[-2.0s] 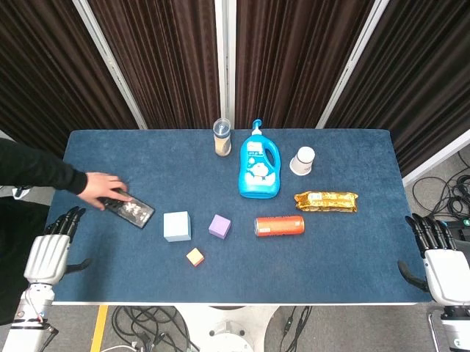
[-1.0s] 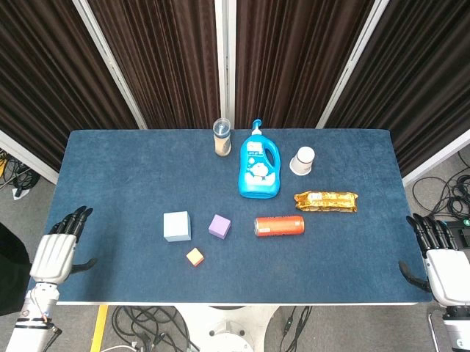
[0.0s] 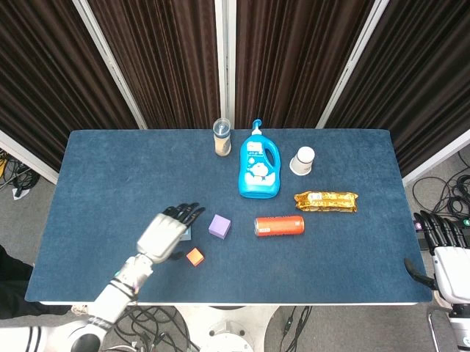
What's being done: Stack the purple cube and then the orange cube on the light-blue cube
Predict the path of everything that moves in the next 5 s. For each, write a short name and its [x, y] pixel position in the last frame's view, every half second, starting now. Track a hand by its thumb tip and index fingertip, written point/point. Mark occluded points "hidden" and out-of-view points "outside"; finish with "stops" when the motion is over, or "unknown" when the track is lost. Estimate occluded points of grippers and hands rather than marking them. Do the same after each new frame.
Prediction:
purple cube: [220, 227] [220, 227] [220, 227] [220, 227] [220, 227] [220, 227] [220, 221] [204, 210] [172, 210] [175, 216] [174, 219]
left robot hand: [184, 253]/[204, 209] [198, 243]/[223, 207] [211, 241]/[239, 214] [214, 237]/[242, 216] [214, 235]/[240, 216] [214, 234]/[236, 216] [214, 229]/[233, 209] [198, 221]/[213, 195] [169, 224]/[176, 191] [172, 229]/[181, 199] [172, 232]/[180, 202]

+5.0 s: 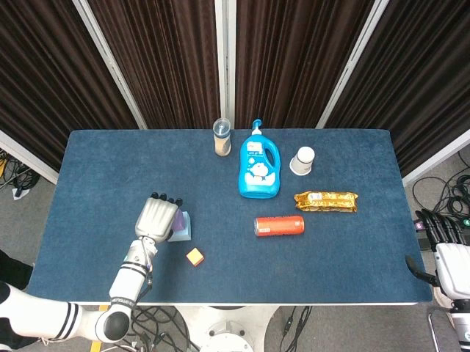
left robot hand: [172, 232]/[180, 202] [174, 235]/[184, 205] [175, 236]/[186, 206] [172, 239]/[185, 203] [163, 235]/[181, 198] [172, 243]/[192, 226] [186, 252]/[203, 247] [190, 258]/[208, 248] [189, 257]/[211, 242] stops

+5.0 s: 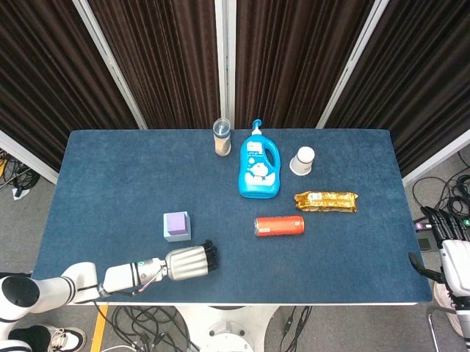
orange cube: hidden [195, 257] [192, 257] hidden hidden hidden [131, 212] [144, 211] [164, 217] [169, 215] [172, 217]
left robot hand: [187, 257]/[209, 241] [187, 257]/[206, 244] [184, 257]/[203, 245] [175, 259]/[194, 246] [151, 251]/[167, 237] [124, 232]/[136, 215] [135, 222]/[145, 203] [149, 218]/[153, 199] [168, 225]/[169, 207] [173, 222]/[172, 205] [176, 223]/[175, 206]
right robot hand: [410, 254]/[422, 208] [410, 253]/[421, 208] [410, 254]/[421, 208] [410, 254]/[421, 209] [410, 254]/[421, 209] [409, 254]/[419, 209] [407, 253]/[416, 208] stops

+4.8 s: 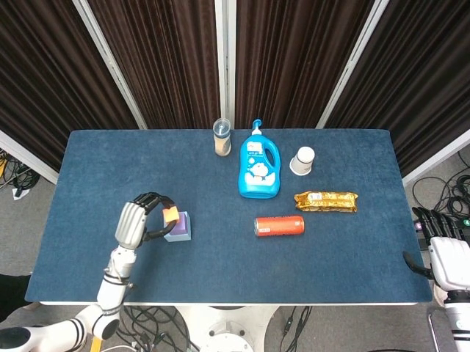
orange cube: [171, 215] [174, 219] [178, 220] [181, 220] [182, 220] [183, 221] [182, 219] [179, 219] [176, 220] stops
left robot hand: [175, 221]/[174, 205] [178, 226]/[177, 209] [181, 227]/[181, 210] [184, 227]/[184, 210] [185, 228]/[185, 210] [186, 228]/[185, 210] [185, 226]/[185, 209] [181, 225]/[182, 208] [178, 226]/[179, 209] [180, 228]/[181, 207] [175, 233]/[172, 192]
right robot hand: [405, 252]/[413, 208] [405, 252]/[413, 209] [405, 252]/[414, 209] [406, 252]/[414, 208] [406, 252]/[414, 208] [404, 252]/[412, 209] [401, 253]/[408, 210] [401, 253]/[407, 209] [400, 252]/[406, 209] stops

